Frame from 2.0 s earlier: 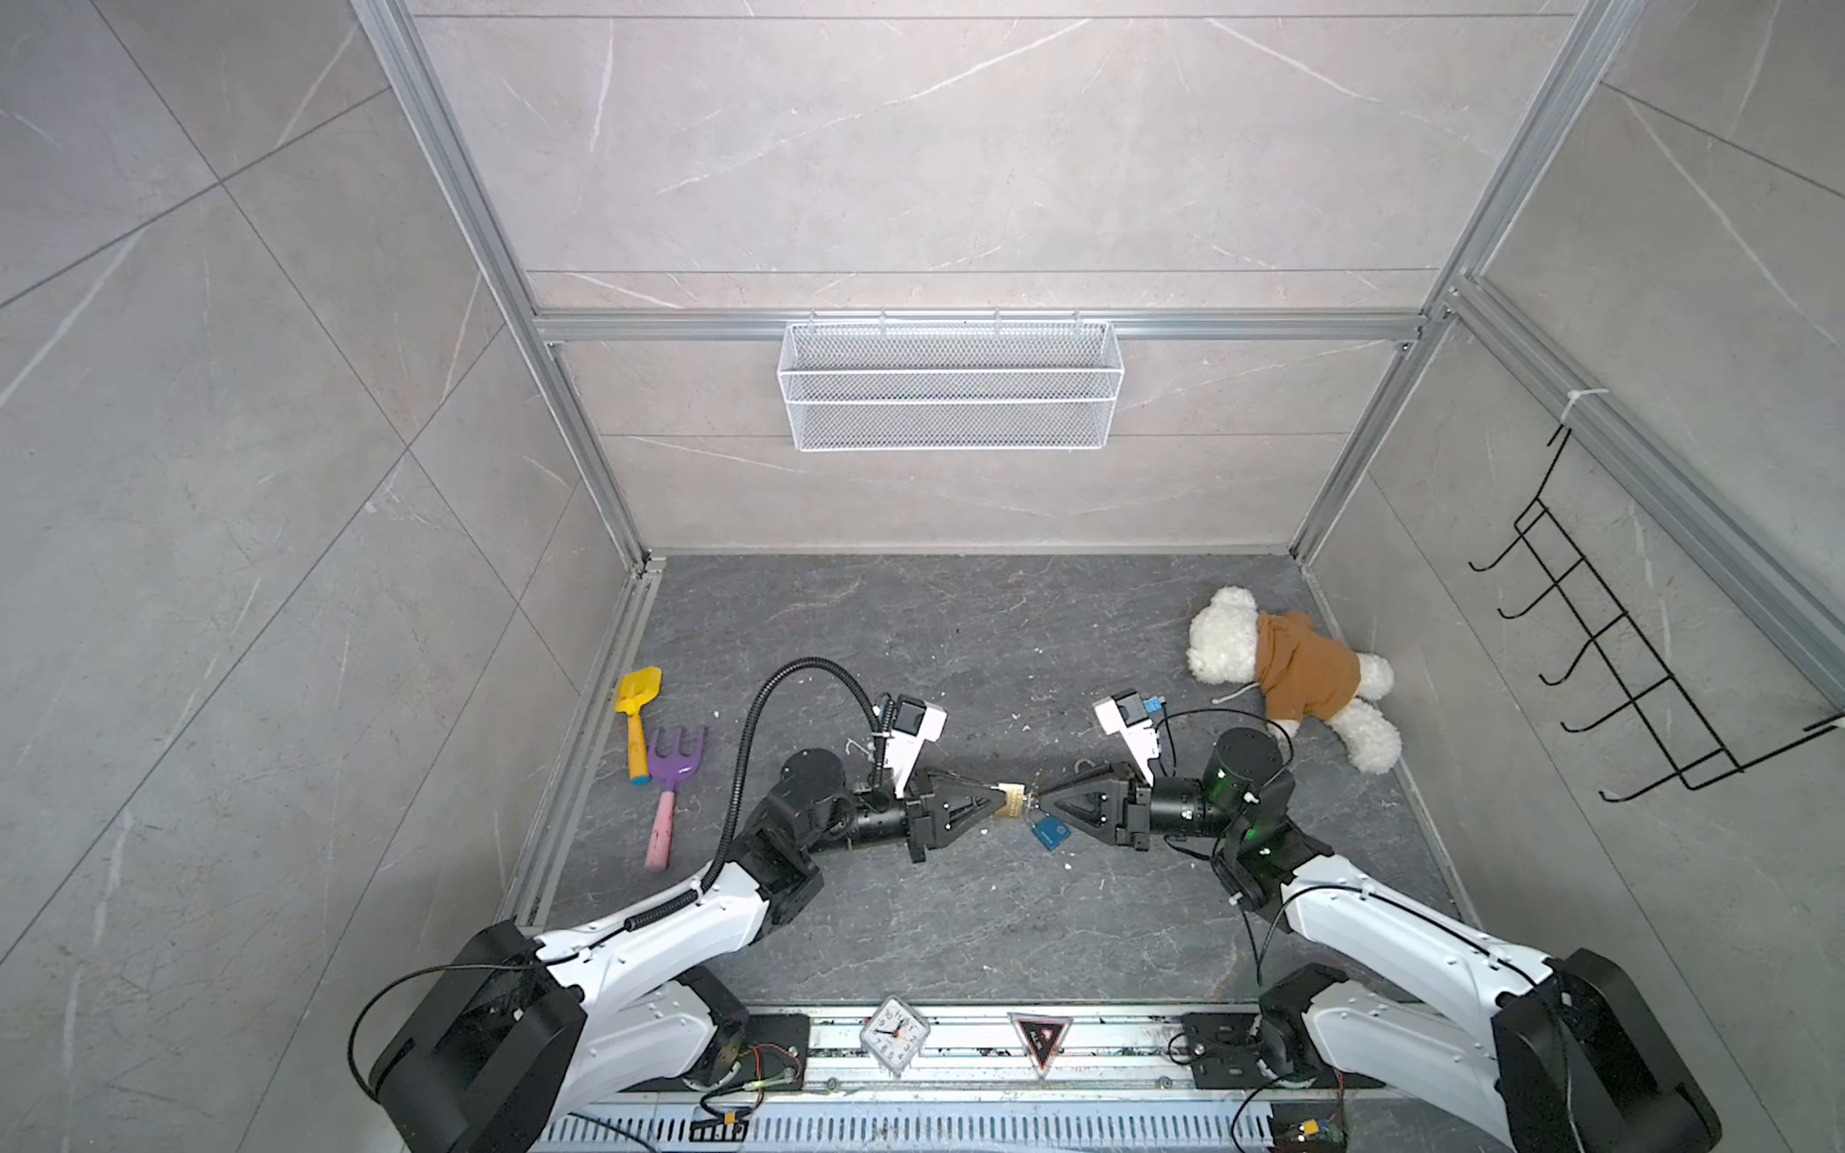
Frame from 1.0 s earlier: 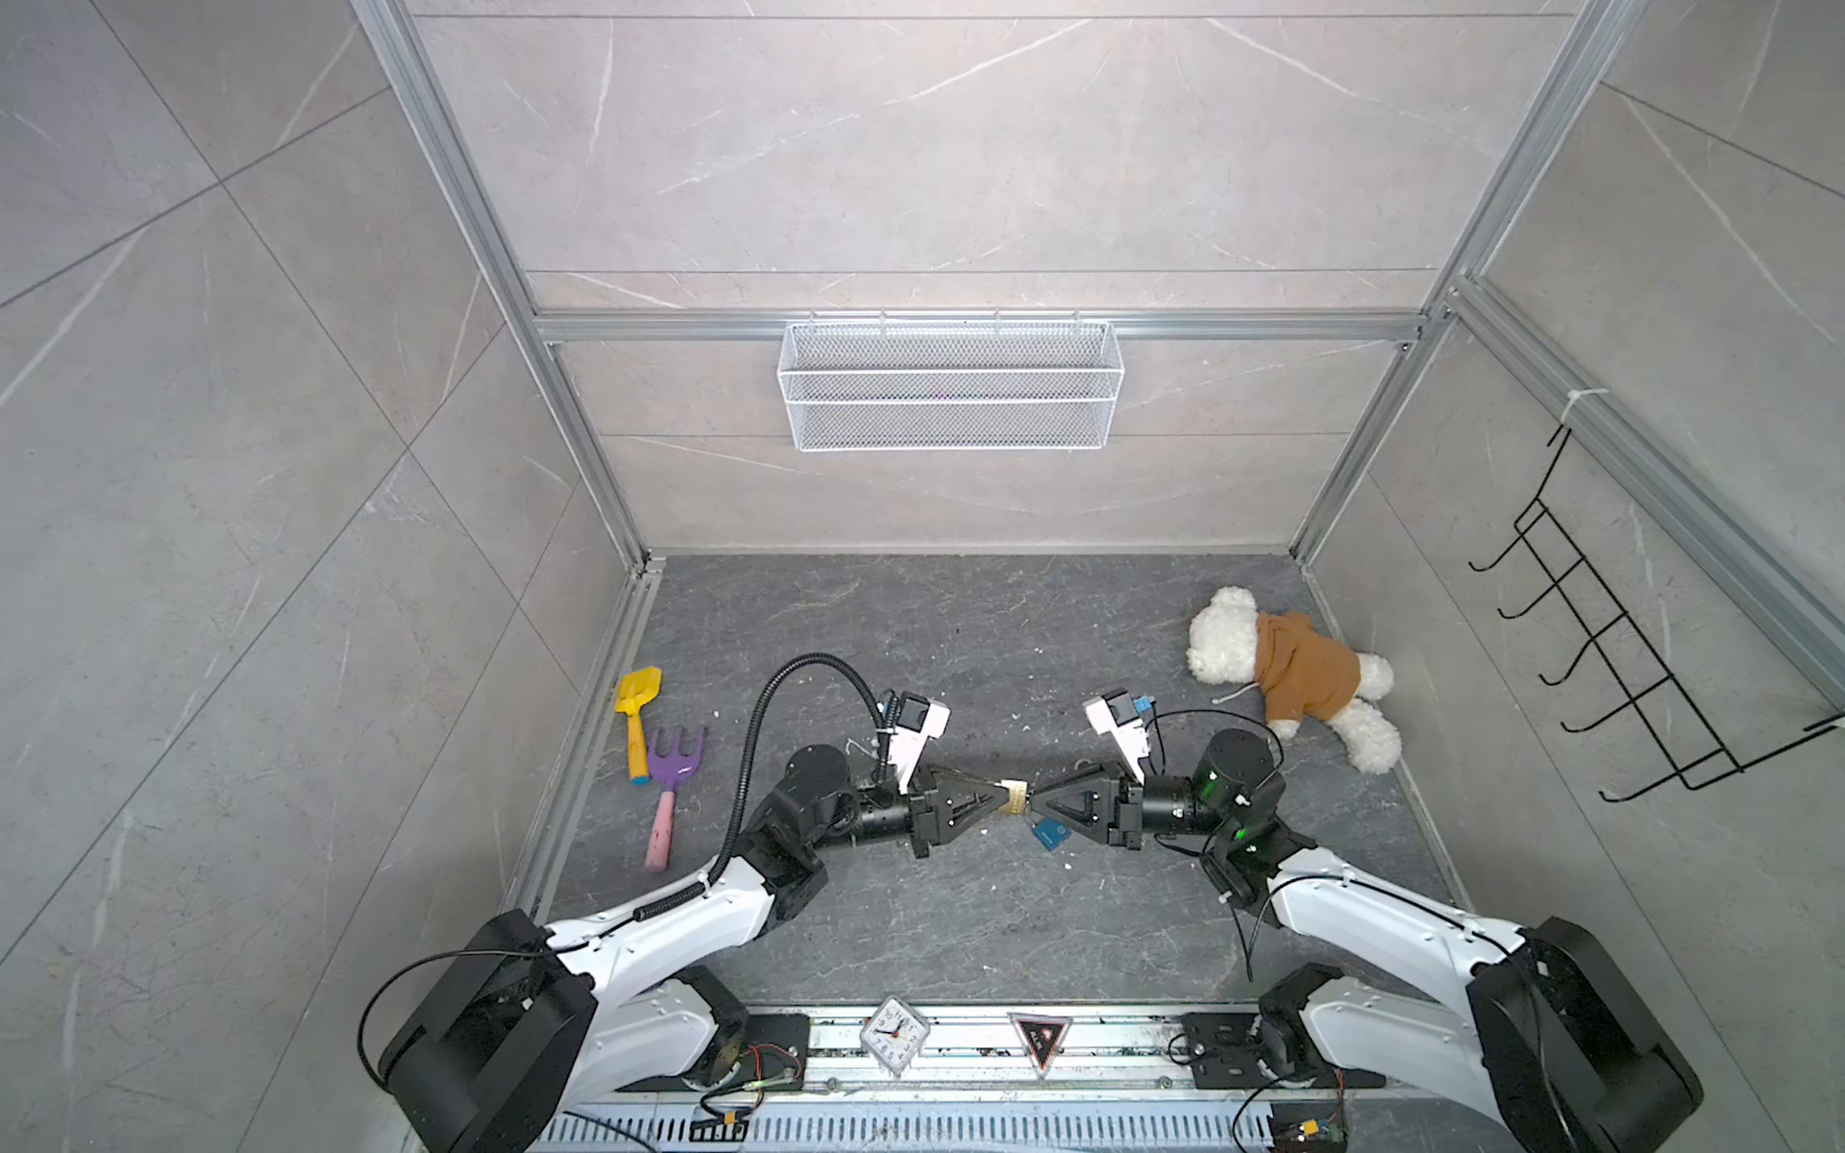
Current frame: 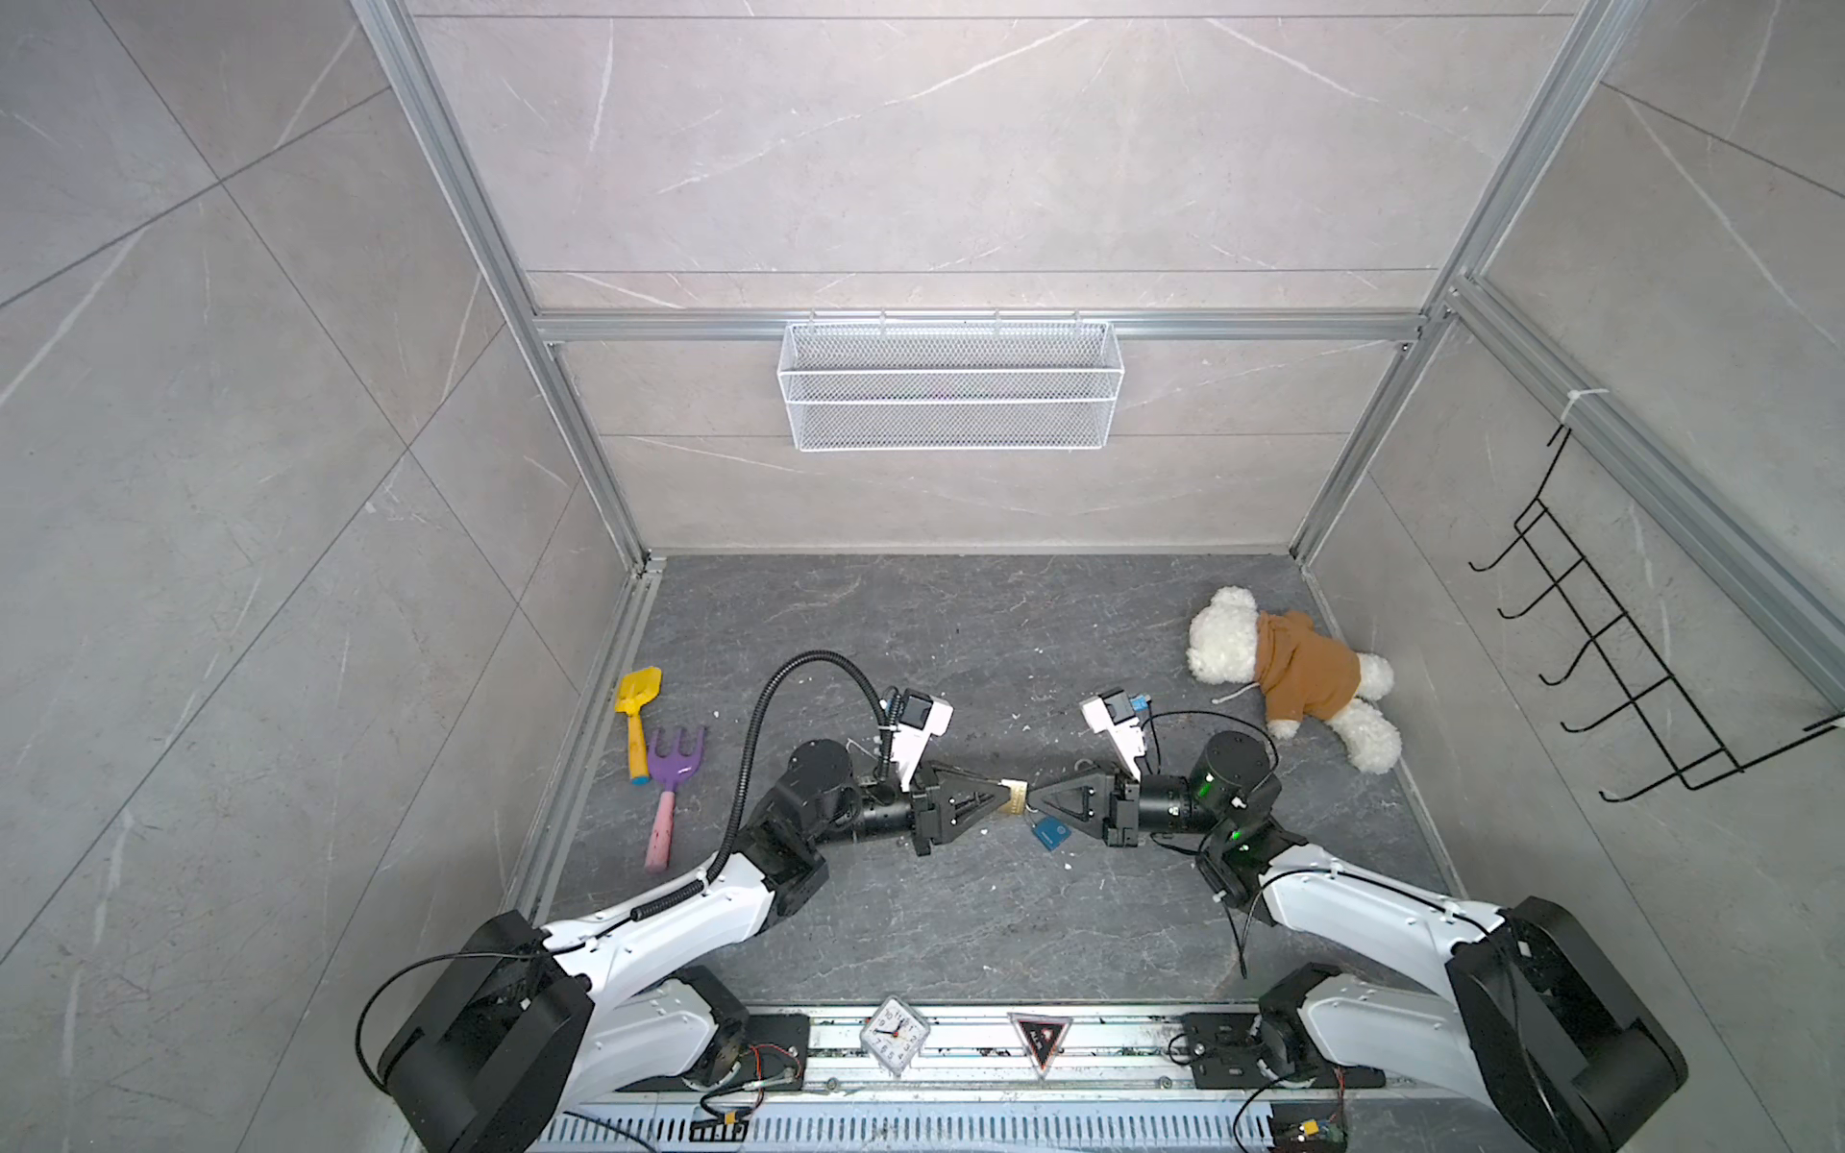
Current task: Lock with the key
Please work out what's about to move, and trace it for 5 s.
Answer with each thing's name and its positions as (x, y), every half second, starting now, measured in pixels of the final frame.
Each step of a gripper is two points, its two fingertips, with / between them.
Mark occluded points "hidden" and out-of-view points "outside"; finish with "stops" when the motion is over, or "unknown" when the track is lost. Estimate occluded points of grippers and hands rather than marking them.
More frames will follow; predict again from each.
brass padlock: (1009, 796) (1009, 797) (1009, 798) (989, 787) (973, 785) (973, 809) (977, 837) (982, 864) (988, 884) stops
left gripper: (1009, 787)/(1009, 798) (1014, 791)/(1014, 802) (1016, 793)/(1016, 804) (997, 781)/(997, 793) (981, 779)/(981, 791) (984, 801)/(980, 813) (990, 830)/(982, 841) (996, 859)/(986, 869) (1004, 881)/(992, 890) (1016, 871)/(1000, 881) (1002, 832)/(980, 854)
right gripper: (1029, 793)/(1029, 804) (1027, 793)/(1027, 804) (1028, 793)/(1028, 804) (1034, 789)/(1034, 799) (1040, 783)/(1040, 792) (1049, 783)/(1049, 792) (1049, 792)/(1049, 801) (1038, 805)/(1038, 814) (1027, 819)/(1027, 827) (1016, 830)/(1016, 838) (1008, 828)/(1008, 837)

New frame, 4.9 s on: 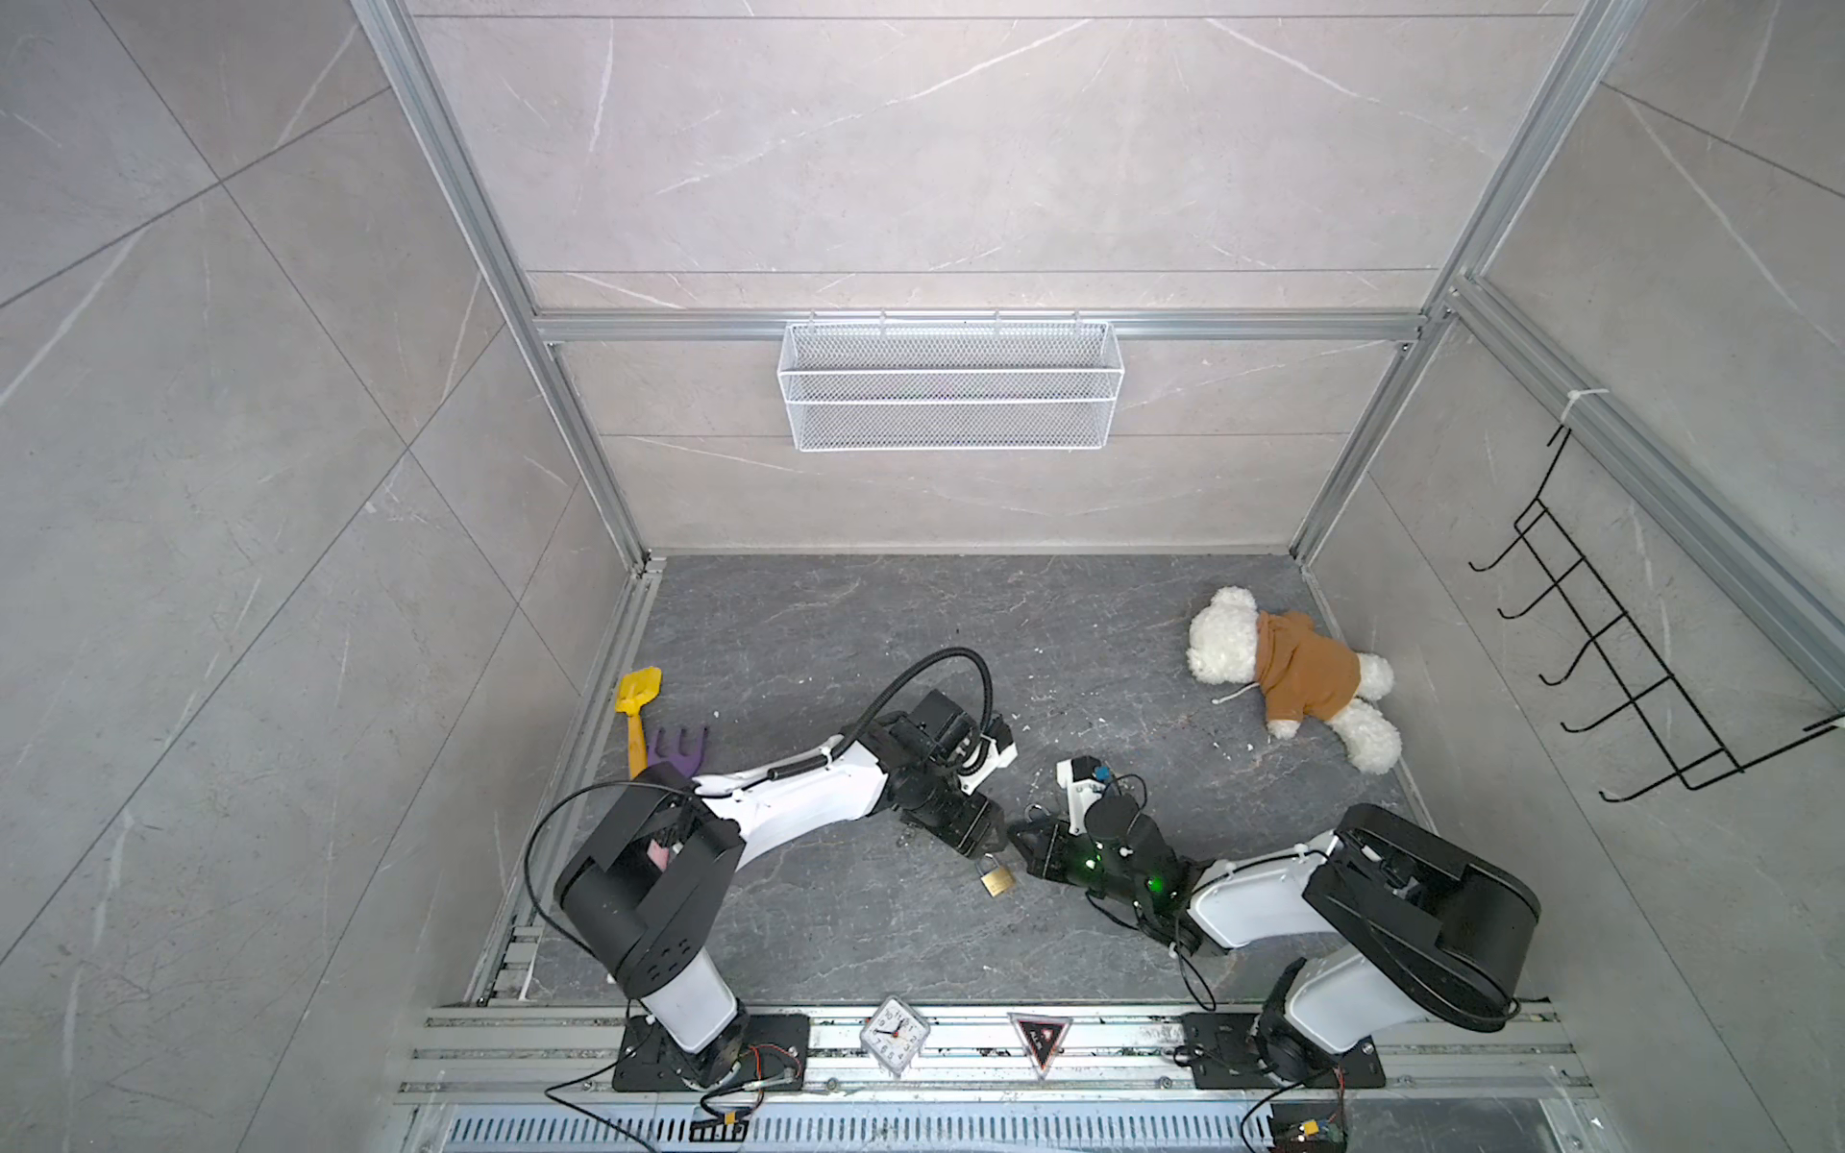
dark grey padlock: hidden hidden hidden hidden hidden hidden (936, 833) (940, 827) (974, 811) stops
left gripper: (1009, 839)/(989, 856) (972, 807)/(943, 847) (952, 787)/(931, 836) (946, 790)/(929, 838) (943, 802)/(924, 846) (944, 820)/(925, 849) (947, 826)/(931, 841) (949, 824)/(937, 836) (972, 812)/(963, 824) stops

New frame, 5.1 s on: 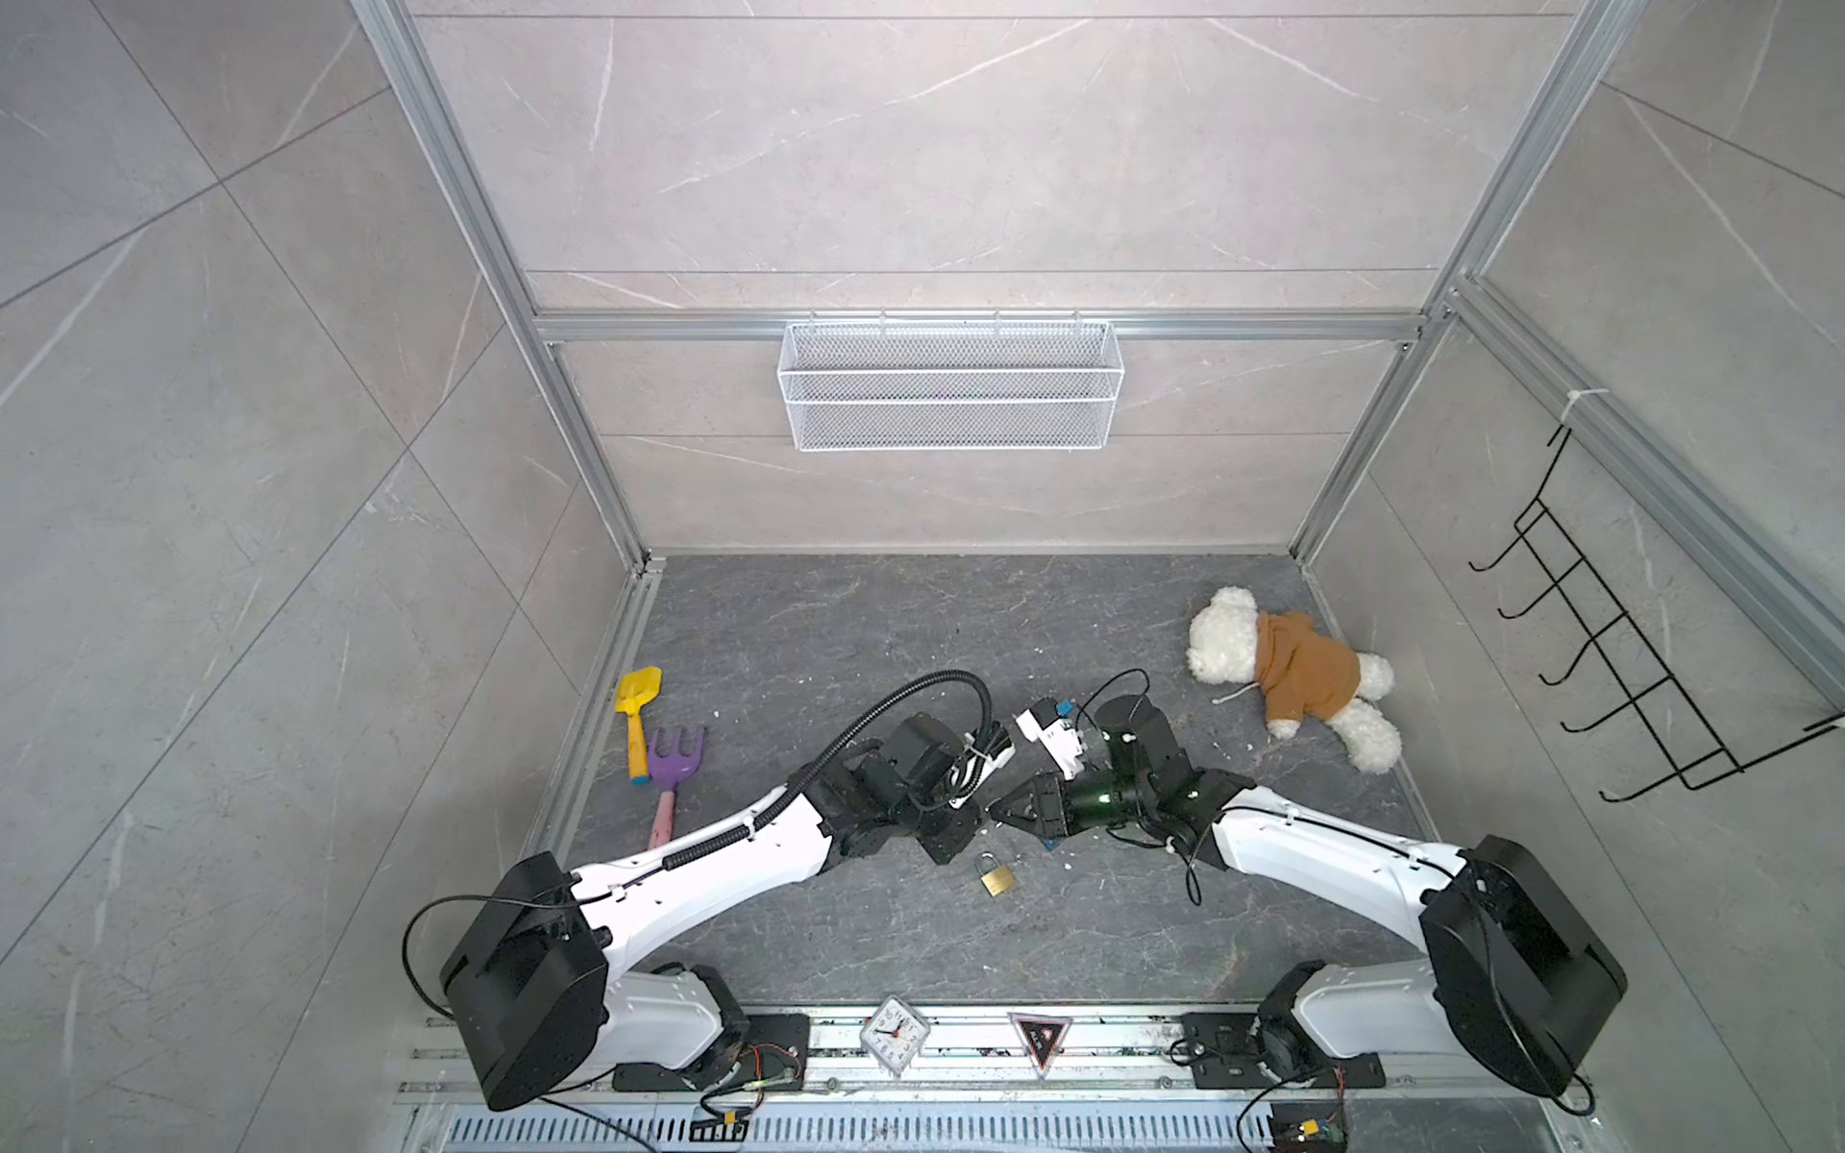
dark grey padlock: (986, 819) (983, 816) (999, 814) (1010, 809) (1015, 802) (1015, 804) (1012, 802) (1008, 790) (1004, 775) (1012, 788) (1022, 804)
left gripper: (980, 819)/(972, 830) (980, 816)/(972, 827) (997, 818)/(994, 829) (1006, 815)/(1006, 826) (1011, 806)/(1011, 818) (1010, 809)/(1010, 820) (1004, 805)/(1004, 817) (1003, 792)/(1004, 803) (1003, 776)/(1006, 787) (1010, 787)/(1012, 798) (1019, 801)/(1019, 813)
right gripper: (989, 807)/(992, 819) (992, 798)/(995, 810) (1010, 796)/(1015, 810) (1026, 791)/(1032, 809) (1035, 785)/(1041, 805) (1023, 791)/(1027, 804) (1018, 793)/(1019, 804) (1027, 792)/(1027, 802) (1038, 790)/(1038, 799) stops

